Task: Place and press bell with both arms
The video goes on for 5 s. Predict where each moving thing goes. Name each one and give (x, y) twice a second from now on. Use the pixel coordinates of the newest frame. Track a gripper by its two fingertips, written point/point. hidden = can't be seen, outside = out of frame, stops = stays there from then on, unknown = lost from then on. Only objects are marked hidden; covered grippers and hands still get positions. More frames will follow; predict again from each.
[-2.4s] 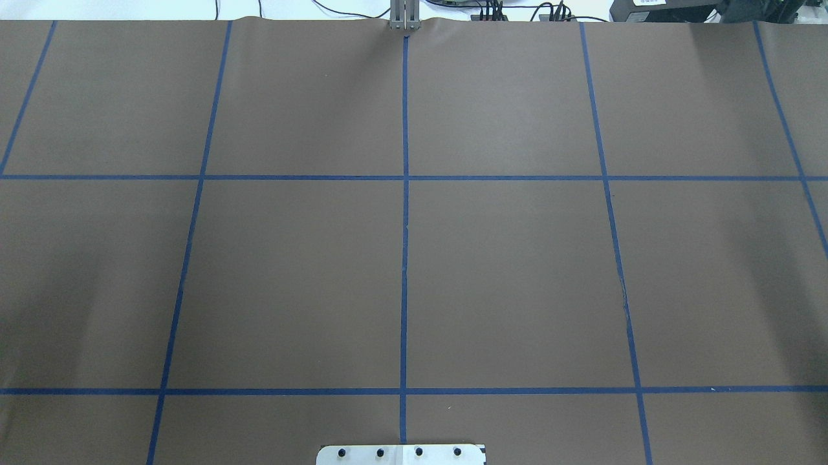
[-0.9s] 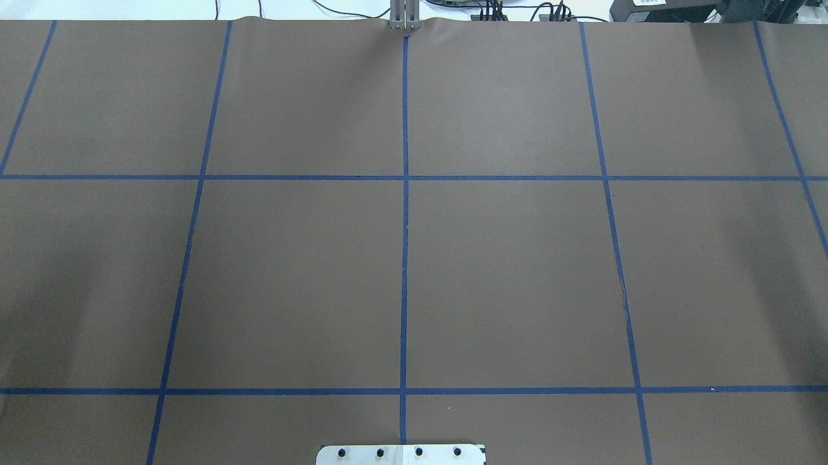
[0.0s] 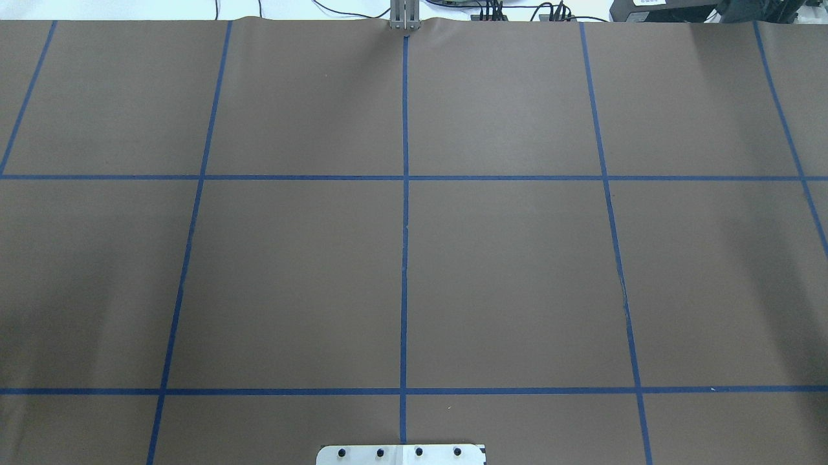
light blue bell: hidden hidden (30, 350) (183, 266) (298, 203) hidden hidden (406, 203) stops
robot's left gripper: outside outside (68, 366)/(102, 375) (193, 281)/(230, 284) (309, 234)/(344, 233) (373, 227)/(406, 224) (390, 235)/(422, 233) (394, 237)/(430, 235) (384, 215)/(429, 211) (323, 167)/(372, 168) (171, 133)/(220, 140)
robot's right gripper: outside outside outside outside outside outside outside outside outside (800, 138)/outside (706, 118)/(752, 110)

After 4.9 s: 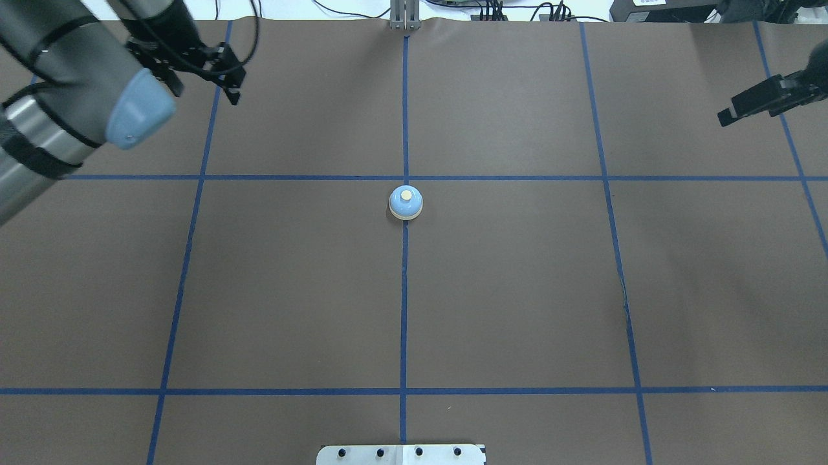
robot's left gripper: (188, 135)/(237, 141) (29, 144)/(79, 163) outside outside outside outside outside outside outside outside outside
robot's right gripper: (718, 120)/(763, 111) (604, 118)/(652, 113) (492, 139)/(545, 132) (402, 149)/(456, 143) (392, 168)/(423, 164) (412, 187)/(412, 187) (406, 194)/(406, 194) (407, 198)/(407, 198) (407, 202)/(407, 202) (403, 198)/(403, 198) (407, 159)/(416, 158)

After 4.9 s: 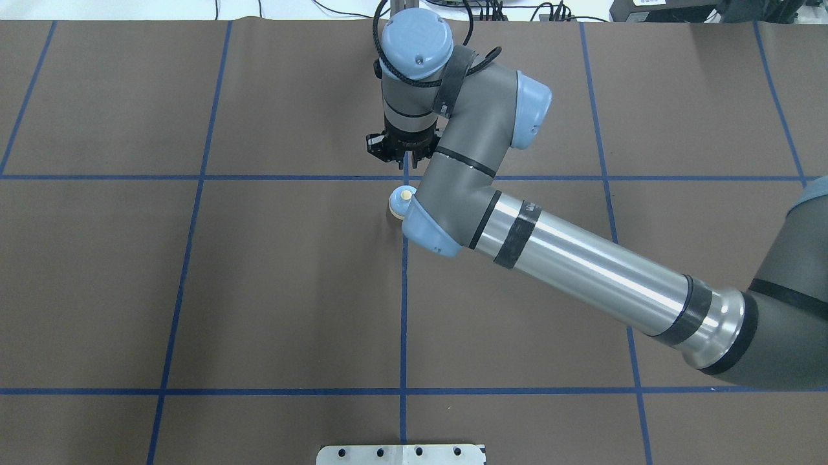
robot's right gripper: (406, 164)/(410, 164) (463, 113)/(505, 113) (617, 72)/(665, 69) (790, 100)/outside outside outside outside stops

